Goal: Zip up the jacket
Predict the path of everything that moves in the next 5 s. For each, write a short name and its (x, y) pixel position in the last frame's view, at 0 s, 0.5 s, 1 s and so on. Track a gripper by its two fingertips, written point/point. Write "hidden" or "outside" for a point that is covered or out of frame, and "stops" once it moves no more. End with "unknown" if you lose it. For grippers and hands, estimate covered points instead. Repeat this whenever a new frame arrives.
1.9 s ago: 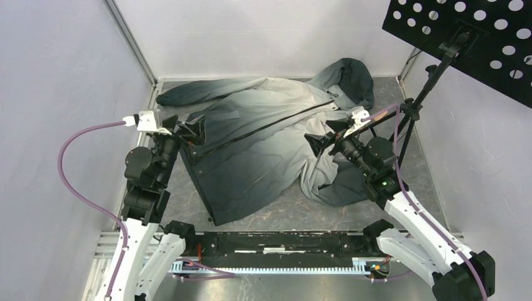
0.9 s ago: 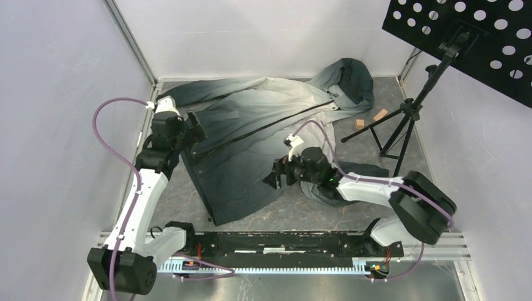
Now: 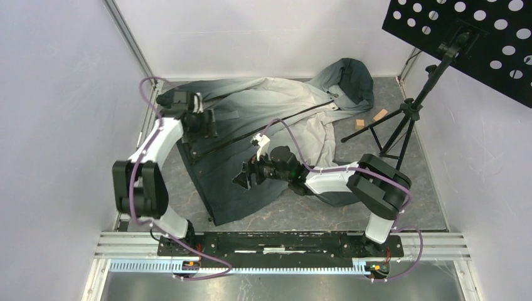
robot's left gripper: (198, 141)/(217, 136) (203, 150)/(220, 150) (207, 157)/(218, 156) (202, 152)/(221, 151) (202, 156)/(221, 154) (208, 156)/(215, 155) (212, 157)/(214, 157) (218, 151)/(218, 151) (235, 163)/(235, 163) (242, 164)/(242, 164) (245, 163)/(245, 163)
robot's right gripper: (233, 179)/(245, 169) (252, 176)/(262, 166) (250, 176)/(259, 166) (248, 177)/(257, 168) (248, 177)/(257, 168) (249, 177)/(257, 168) (249, 176)/(258, 167) (238, 171)/(248, 162) (236, 171)/(240, 168) (237, 173)/(241, 169) (234, 176)/(239, 172)

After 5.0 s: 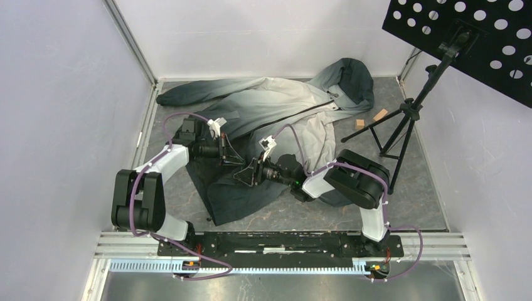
robot's left gripper: (245, 163)/(245, 163) (242, 165)/(246, 163) (247, 169)/(247, 169) (250, 168)/(250, 168) (250, 172)/(250, 172) (251, 169)/(251, 169) (251, 168)/(251, 168) (251, 168)/(251, 168) (250, 168)/(251, 168) (243, 167)/(249, 165) (236, 172)/(243, 170)
robot's right gripper: (234, 176)/(239, 172) (237, 176)/(237, 176) (238, 179)/(240, 178) (249, 182)/(254, 174) (249, 186)/(252, 178) (243, 185)/(245, 179) (240, 183)/(241, 179) (239, 182)/(240, 180) (240, 182)/(240, 182) (243, 188)/(243, 188) (244, 185)/(244, 185)

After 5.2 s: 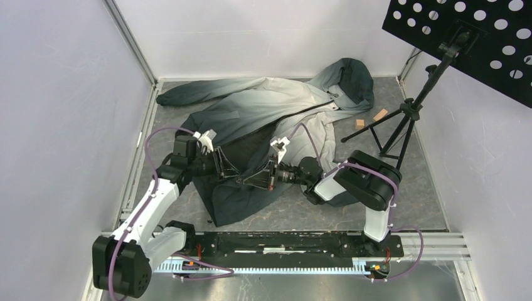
robot's left gripper: (237, 175)/(240, 173) (237, 177)/(239, 175) (231, 156)/(239, 154) (244, 162)/(247, 163) (248, 164)/(250, 164) (249, 164)/(250, 164) (247, 163)/(247, 163) (243, 158)/(243, 158) (245, 160)/(245, 160) (246, 158)/(246, 158) (247, 155)/(247, 155)
robot's right gripper: (244, 181)/(244, 181) (238, 169)/(238, 169) (238, 171)/(238, 171) (239, 173)/(239, 173) (239, 173)/(239, 173) (240, 173)/(240, 173) (242, 176)/(242, 173) (244, 179)/(244, 174) (234, 175)/(235, 170) (233, 170)/(235, 167) (237, 169)/(238, 167)

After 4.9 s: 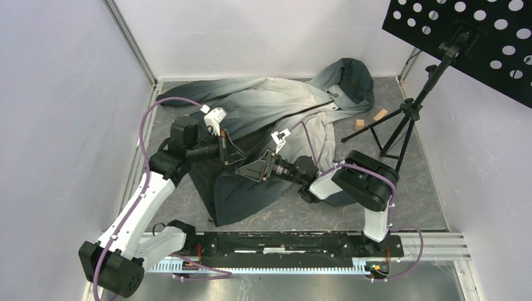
robot's left gripper: (247, 156)/(247, 156) (247, 156)/(247, 156) (246, 155)/(246, 155) (237, 152)/(247, 154) (202, 147)/(221, 142) (190, 144)/(211, 142) (194, 141)/(212, 140) (203, 145)/(208, 145) (216, 140)/(216, 140) (214, 153)/(222, 145) (218, 147)/(230, 149)
robot's right gripper: (236, 170)/(238, 167) (235, 169)/(237, 166) (234, 167)/(234, 167) (235, 172)/(235, 172) (240, 181)/(240, 181) (243, 192)/(243, 192) (244, 194)/(244, 194) (245, 193)/(245, 193) (247, 193)/(247, 193) (251, 190)/(251, 190) (252, 189)/(252, 189)

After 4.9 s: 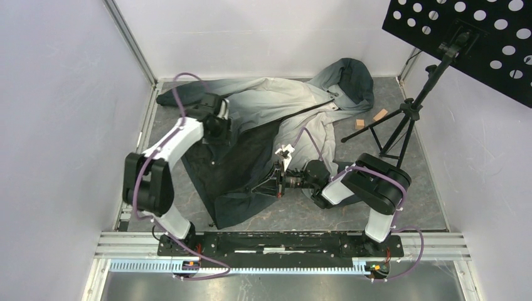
robot's left gripper: (215, 144)/(228, 145) (210, 154)/(222, 157) (213, 156)/(221, 158) (215, 159)/(217, 159) (223, 149)/(223, 149) (236, 144)/(236, 144) stops
robot's right gripper: (251, 189)/(251, 189) (252, 190)/(252, 190) (252, 191)/(252, 191) (251, 191)/(251, 191) (252, 188)/(252, 188) (246, 180)/(246, 180) (244, 173)/(244, 173) (242, 163)/(242, 163) (242, 162)/(242, 162) (241, 159)/(241, 159) (241, 157)/(241, 157)

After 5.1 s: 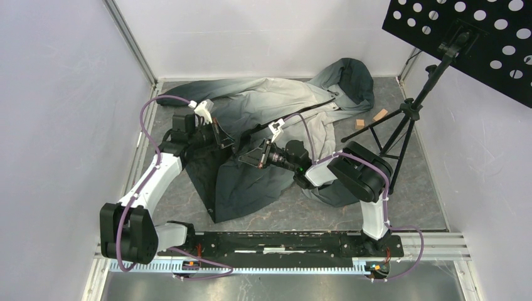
robot's left gripper: (235, 141)/(235, 141) (235, 140)/(235, 140) (235, 143)/(235, 143) (233, 145)/(233, 145) (232, 145)/(232, 145) (232, 146)/(232, 146) (233, 148)/(233, 148) (228, 144)/(239, 147) (205, 145)/(222, 139) (221, 161)/(226, 148) (225, 153)/(228, 145)

